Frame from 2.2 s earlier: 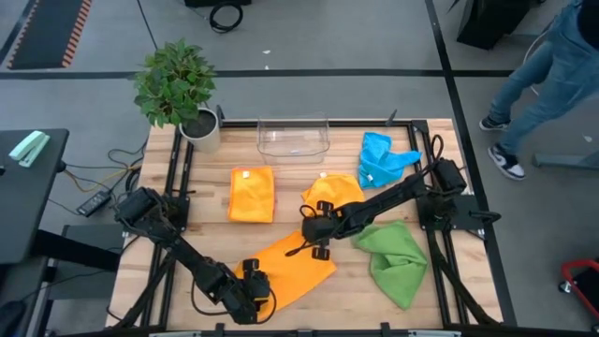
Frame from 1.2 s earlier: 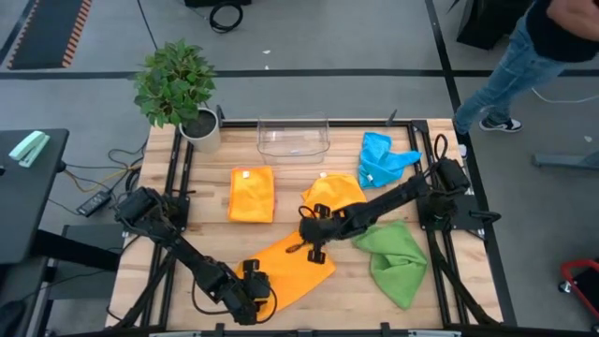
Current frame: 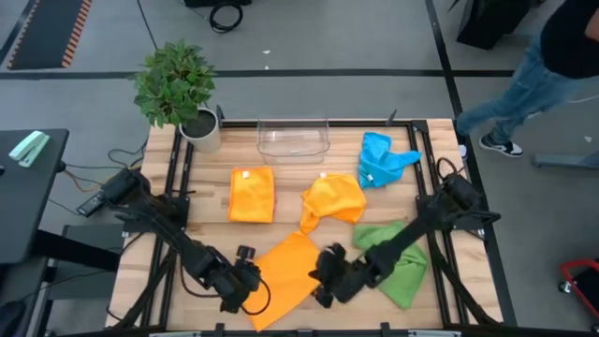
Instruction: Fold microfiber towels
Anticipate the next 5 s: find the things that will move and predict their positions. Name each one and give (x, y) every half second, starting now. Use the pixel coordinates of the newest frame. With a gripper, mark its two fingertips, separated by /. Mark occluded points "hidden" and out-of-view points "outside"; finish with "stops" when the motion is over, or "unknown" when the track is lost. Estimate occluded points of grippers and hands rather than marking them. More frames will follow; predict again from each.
orange microfiber towel: (283, 279) (287, 272) (291, 266) stops
robot's left gripper: (255, 276)/(252, 288) (248, 292)/(246, 298) (270, 313)/(269, 318) (252, 291)/(246, 298) (255, 289)/(242, 303) (251, 291)/(240, 303) (260, 280)/(251, 293) (259, 287)/(250, 300) (258, 294)/(249, 305) (255, 298)/(254, 299) (260, 289)/(250, 301)
robot's right gripper: (308, 271)/(308, 271) (317, 264)/(317, 264) (312, 237)/(312, 237) (313, 308)/(312, 304) (306, 314)/(302, 301) (310, 317)/(303, 306) (303, 316)/(296, 305) (300, 314)/(298, 311) (299, 311)/(298, 311) (300, 314)/(300, 313) (301, 316)/(301, 316)

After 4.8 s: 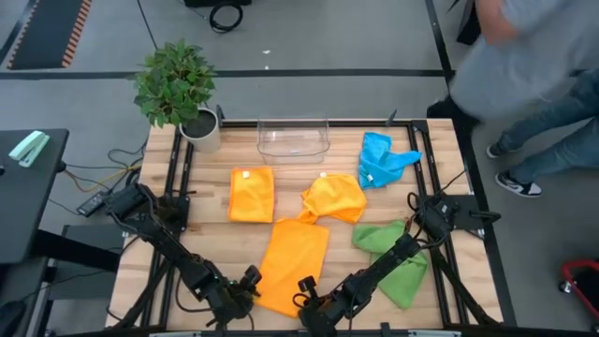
orange microfiber towel: (291, 268) (294, 271) (295, 271) (300, 274) (304, 277) (313, 272) (315, 267) (313, 265) stops
robot's left gripper: (259, 292)/(252, 301) (259, 290)/(250, 300) (260, 295)/(254, 300) (266, 289)/(265, 289) (261, 307)/(261, 308) (290, 266)/(290, 266) (285, 260)/(286, 261) (286, 249)/(286, 249) (286, 244)/(286, 244) stops
robot's right gripper: (300, 314)/(300, 314) (303, 319)/(303, 318) (302, 317)/(302, 317) (306, 306)/(306, 306) (322, 311)/(322, 311) (343, 287)/(343, 287) (336, 260)/(336, 260) (331, 251)/(334, 246) (331, 260)/(333, 256) (336, 256)/(336, 256) (334, 247)/(334, 247)

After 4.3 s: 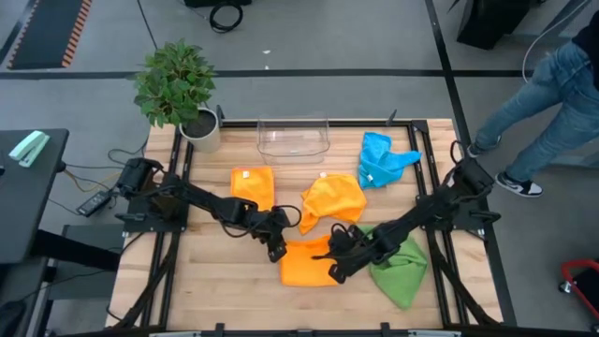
robot's left gripper: (285, 244)/(285, 245) (287, 244)/(287, 245) (289, 244)/(289, 245) (289, 243)/(289, 244) (289, 244)/(289, 244) (289, 243)/(289, 244) (290, 253)/(290, 253) (284, 271)/(284, 271) (288, 254)/(288, 254) (292, 246)/(292, 246) (286, 236)/(291, 245)
robot's right gripper: (330, 255)/(330, 255) (337, 257)/(337, 257) (332, 245)/(332, 245) (335, 238)/(337, 237) (334, 242)/(344, 234) (331, 240)/(334, 237) (328, 261)/(328, 261) (341, 278)/(341, 277) (340, 251)/(340, 251) stops

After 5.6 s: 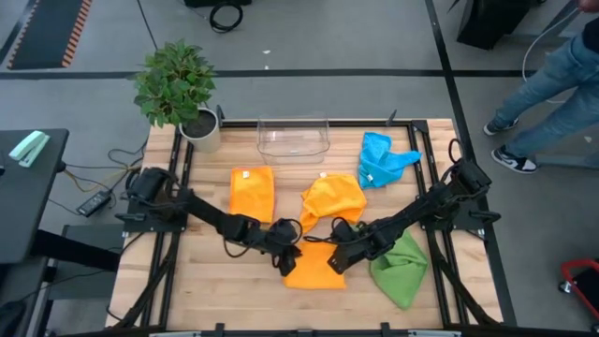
orange microfiber towel: (315, 265) (313, 265) (311, 264) (310, 264) (308, 265) (306, 265) (305, 265) (305, 265) (308, 266) (310, 268) (298, 257)
robot's left gripper: (301, 250)/(302, 254) (297, 246)/(298, 247) (295, 248)/(295, 248) (298, 245)/(298, 246) (288, 283)/(288, 283) (286, 305)/(286, 306) (303, 265)/(306, 269) (289, 243)/(298, 251) (291, 250)/(299, 258) (291, 258)/(292, 259) (293, 252)/(294, 252)
robot's right gripper: (338, 249)/(339, 248) (331, 242)/(336, 235) (336, 282)/(337, 282) (337, 279)/(337, 279) (337, 268)/(337, 268) (326, 244)/(326, 244) (342, 238)/(342, 238) (352, 240)/(352, 240) stops

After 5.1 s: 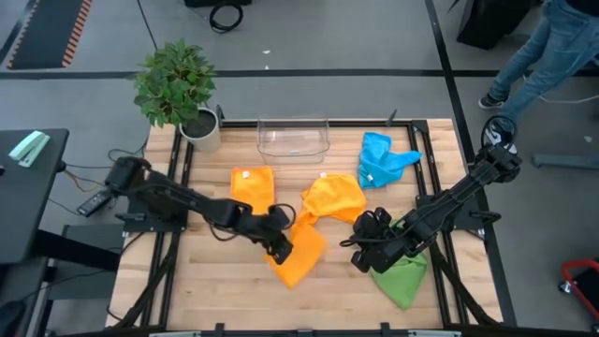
orange microfiber towel: (295, 254) (279, 215) (253, 199) stops
robot's left gripper: (291, 247)/(292, 248) (279, 213)/(280, 213) (240, 193)/(241, 193) (238, 196)/(239, 197) (240, 195)/(240, 195) (242, 193)/(243, 193) (242, 193)/(243, 194) (242, 193)/(243, 194) (241, 193)/(243, 193) (242, 193)/(243, 193) (238, 195)/(238, 195)
robot's right gripper: (352, 238)/(352, 238) (352, 238)/(352, 238) (351, 237)/(351, 237) (301, 216)/(301, 215) (277, 192)/(285, 193) (268, 190)/(276, 190) (279, 186)/(282, 186) (273, 189)/(282, 188) (273, 186)/(280, 185) (276, 186)/(276, 186) (270, 173)/(270, 173)

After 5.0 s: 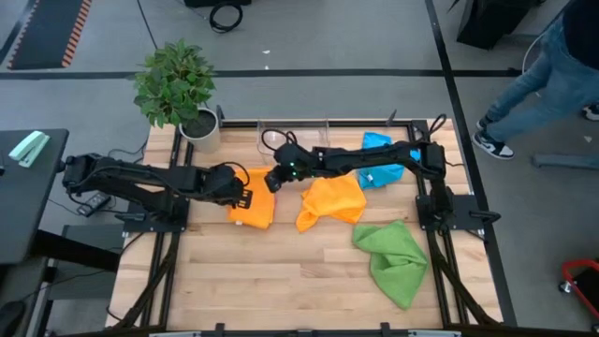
green microfiber towel: (394, 259) (394, 259) (394, 259) (394, 259) (394, 259) (394, 259) (394, 259) (394, 259) (392, 258) (382, 254) (372, 250)
robot's left gripper: (238, 195)/(238, 195) (236, 193)/(236, 193) (230, 190)/(240, 192) (231, 174)/(242, 179) (242, 181)/(243, 182) (240, 177)/(241, 177) (245, 183)/(246, 184) (289, 230)/(289, 232) (326, 227)/(327, 243) (333, 231)/(338, 243) (303, 248)/(304, 258)
robot's right gripper: (270, 173)/(270, 173) (271, 169)/(272, 169) (273, 172)/(280, 166) (258, 216)/(260, 213) (260, 212)/(260, 212) (266, 218)/(267, 218) (289, 205)/(289, 205) (369, 228)/(369, 228) (394, 229)/(404, 223) (395, 225)/(401, 221) (374, 220)/(374, 219)

